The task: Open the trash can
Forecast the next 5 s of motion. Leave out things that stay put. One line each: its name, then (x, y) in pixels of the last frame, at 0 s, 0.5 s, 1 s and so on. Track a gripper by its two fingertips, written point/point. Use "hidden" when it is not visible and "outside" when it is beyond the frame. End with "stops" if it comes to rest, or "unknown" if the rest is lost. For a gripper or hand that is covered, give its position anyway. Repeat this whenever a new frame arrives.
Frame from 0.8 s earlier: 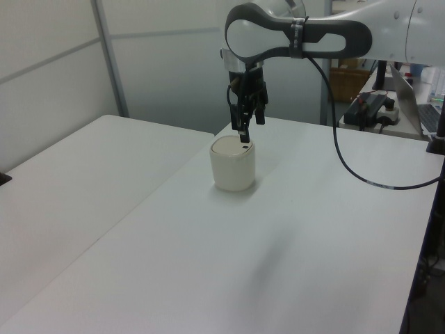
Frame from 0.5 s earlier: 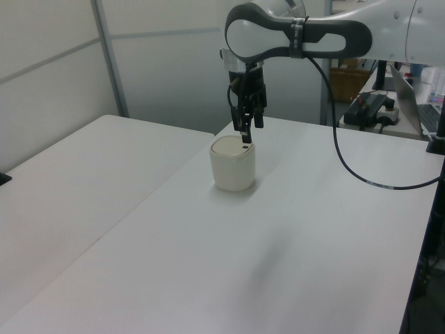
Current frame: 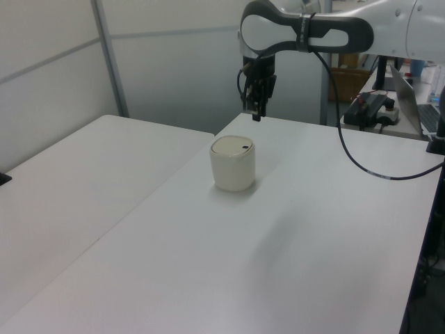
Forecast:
cream trash can lid: (232, 145) (232, 145) (232, 146) (226, 139) (220, 131) stops
gripper: (262, 116)/(257, 121) (252, 129)/(252, 129) (239, 146)/(239, 146) (237, 138)/(236, 139) (249, 120)/(243, 123) (256, 121)/(240, 131) (253, 124)/(234, 137) stops

